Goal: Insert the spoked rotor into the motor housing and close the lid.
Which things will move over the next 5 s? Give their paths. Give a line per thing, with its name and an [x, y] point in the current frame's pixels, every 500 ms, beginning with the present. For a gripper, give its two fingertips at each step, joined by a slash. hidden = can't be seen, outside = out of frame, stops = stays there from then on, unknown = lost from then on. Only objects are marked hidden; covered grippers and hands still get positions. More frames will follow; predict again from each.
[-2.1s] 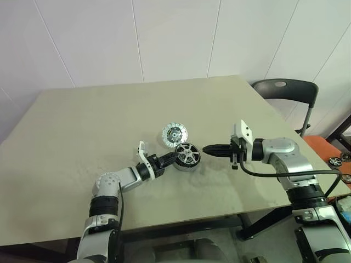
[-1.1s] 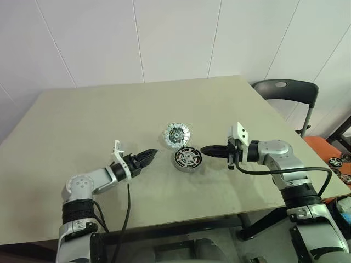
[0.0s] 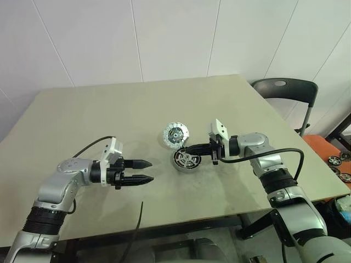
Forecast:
left gripper: [152, 164]/[154, 178] [155, 164]/[157, 177] [157, 162]/[160, 175] [157, 160]/[160, 173] [157, 159]/[161, 172] [157, 159]/[161, 171] [157, 157]/[161, 170] [158, 156]/[162, 169] [162, 154]/[166, 167] stops
right gripper: [184, 149]/[185, 151] [181, 150]/[182, 152] [181, 152]/[181, 154] [180, 150]/[181, 153] [180, 145]/[181, 147] [179, 142]/[180, 144] [181, 148]/[181, 150] [186, 132]/[187, 134] [204, 143]/[207, 144] [202, 149]/[205, 151] [191, 153]/[202, 156]

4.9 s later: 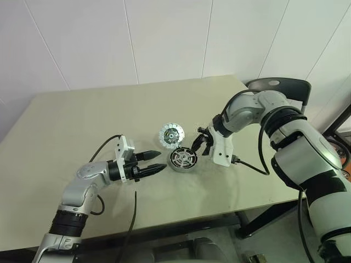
spoked rotor: [183, 158] [183, 158] [183, 158] [183, 158] [181, 158] [179, 158] [179, 158] [178, 158] [195, 155] [202, 154] [193, 157]
round metal motor housing: [183, 161] [182, 160] [182, 160] [182, 160] [181, 160] [178, 160] [178, 161] [178, 161] [195, 159] [201, 158] [193, 160]
round motor lid with circuit board: [172, 136] [171, 136] [171, 136] [171, 136] [170, 136] [168, 136] [168, 137] [168, 138] [187, 137] [200, 136] [198, 134]
left gripper: [161, 153]/[167, 165] [161, 153]/[167, 165] [160, 152]/[167, 164] [159, 153]/[166, 164] [160, 152]/[166, 164] [161, 152]/[167, 164] [161, 151]/[167, 163] [162, 150]/[168, 162] [164, 149]/[171, 160] stops
right gripper: [191, 152]/[202, 155] [188, 158]/[200, 163] [188, 161]/[199, 166] [191, 161]/[200, 166] [189, 159]/[197, 164] [189, 159]/[193, 163] [189, 160]/[193, 163] [189, 160]/[193, 163] [206, 157]/[209, 159] [211, 155]/[214, 160] [202, 156]/[205, 164]

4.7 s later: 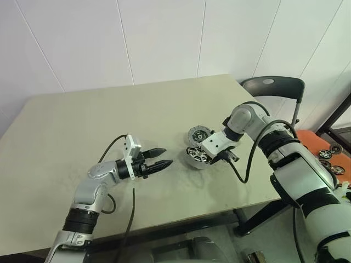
spoked rotor: [199, 155] [190, 158] [182, 160] [182, 161] [183, 161] [183, 161] [182, 160] [186, 158] [189, 160] [189, 162] [185, 162]
round metal motor housing: [198, 158] [189, 161] [182, 162] [182, 163] [182, 163] [182, 163] [181, 163] [184, 162] [188, 163] [188, 164] [184, 165]
round motor lid with circuit board: [200, 136] [196, 133] [189, 136] [188, 136] [189, 136] [189, 136] [190, 137] [198, 142] [203, 144] [207, 146] [208, 147]
right gripper: [207, 155]/[211, 162] [198, 157]/[201, 165] [190, 160]/[193, 168] [186, 156]/[196, 168] [186, 155]/[197, 166] [191, 157]/[201, 166] [192, 159]/[198, 164] [196, 160]/[200, 164] [199, 161]/[202, 165] [198, 163]/[202, 168] [193, 161]/[198, 168]

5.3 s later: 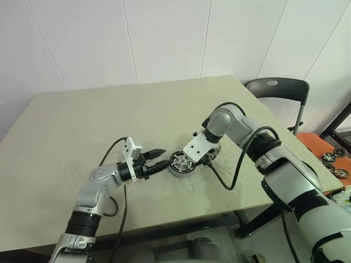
round motor lid with circuit board: [208, 148] [208, 148] [207, 150] [207, 149] [206, 149] [205, 150] hidden hidden hidden [200, 148] [199, 148]
left gripper: [166, 151]/[173, 161] [166, 150]/[173, 161] [166, 149]/[171, 160] [163, 155]/[168, 167] [164, 156]/[168, 169] [166, 156]/[170, 168] [165, 155]/[169, 167] [166, 153]/[172, 165] stops
right gripper: [188, 157]/[195, 166] [171, 143]/[178, 156] [195, 161]/[202, 169] [193, 164]/[200, 171] [185, 163]/[195, 171] [174, 158]/[188, 169] [182, 161]/[192, 168] [184, 165]/[191, 169] [187, 165]/[192, 169] [189, 165]/[193, 168] [190, 164]/[194, 168]

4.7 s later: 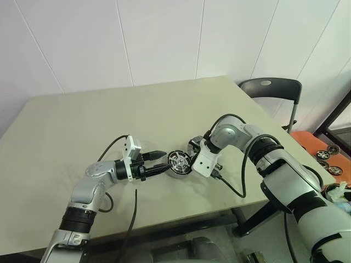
spoked rotor: [180, 163] [182, 162] [193, 158] [207, 155] [191, 160] [183, 163] [182, 164] [181, 165] [184, 165] stops
round metal motor housing: [178, 165] [180, 165] [192, 161] [205, 159] [190, 163] [183, 165] [181, 166] [181, 167] [183, 167] stops
round motor lid with circuit board: [200, 148] [201, 147] [211, 145] [226, 143] [217, 148] [212, 150] [209, 151] [208, 152] [212, 154] stops
left gripper: [167, 153]/[172, 165] [168, 152]/[173, 164] [170, 150]/[175, 162] [174, 151]/[179, 162] [172, 153]/[178, 164] [170, 153]/[177, 164] [170, 153]/[177, 163] [166, 151]/[172, 162] [156, 145]/[162, 155] [146, 139]/[152, 149] [148, 141]/[153, 153]
right gripper: [190, 164]/[194, 168] [192, 164]/[195, 167] [203, 160]/[207, 163] [216, 157]/[219, 161] [199, 161]/[202, 167] [190, 163]/[195, 172] [186, 162]/[194, 174] [185, 151]/[199, 170] [207, 141]/[212, 153] [230, 130]/[225, 136] [230, 139]/[228, 143]

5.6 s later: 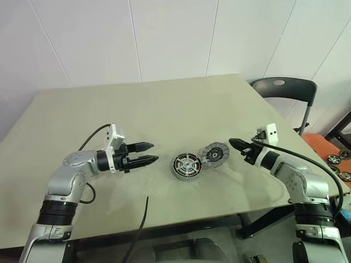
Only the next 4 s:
round motor lid with circuit board: [216, 155] [216, 158] [218, 160] [217, 160] [215, 158] [204, 154] [190, 156] [188, 160] [186, 163]
right gripper: [229, 140]/[230, 142] [229, 139]/[230, 142] [236, 145]/[237, 148] [233, 158]/[233, 161] [226, 157]/[226, 161] [207, 155]/[208, 157] [196, 152]/[197, 153] [190, 153]/[191, 155] [184, 155]/[185, 156]

